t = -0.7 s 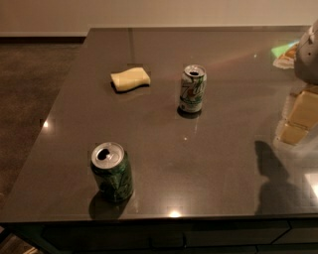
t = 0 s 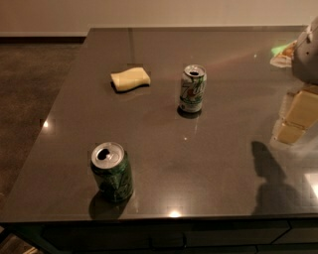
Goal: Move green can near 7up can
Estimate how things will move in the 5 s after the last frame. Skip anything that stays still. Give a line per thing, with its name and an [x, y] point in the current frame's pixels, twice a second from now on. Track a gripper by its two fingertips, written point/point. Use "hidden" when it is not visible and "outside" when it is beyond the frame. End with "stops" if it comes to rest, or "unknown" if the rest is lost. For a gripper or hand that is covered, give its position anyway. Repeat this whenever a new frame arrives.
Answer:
green soda can: [112, 172] [112, 172] [112, 172] [112, 172] [112, 172] [112, 172] [112, 172] [112, 172] [113, 168] [119, 158] [135, 135]
robot gripper: [278, 146]/[273, 63] [252, 156]/[244, 71] [226, 166]/[215, 79] [197, 179]/[185, 91] [169, 195]/[159, 101] [142, 210]/[134, 110] [122, 216]/[118, 115] [109, 213]/[107, 123] [105, 194]/[105, 134] [109, 172]/[109, 132] [124, 145]/[126, 110]

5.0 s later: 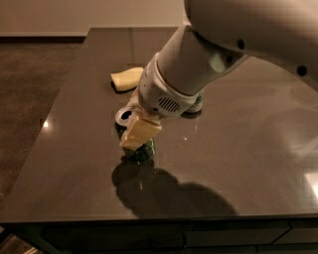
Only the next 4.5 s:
green soda can: [135, 135] [155, 120] [172, 111] [187, 105] [198, 100] [200, 100] [202, 100] [201, 100] [204, 100] [206, 101]
robot gripper: [124, 145]/[126, 110] [143, 126]/[147, 100] [161, 114]/[165, 93] [176, 106]/[180, 89] [189, 101]/[193, 84] [191, 101]/[195, 84] [192, 100]/[196, 85] [192, 101]/[196, 86] [193, 102]/[197, 86] [195, 102]/[199, 86]

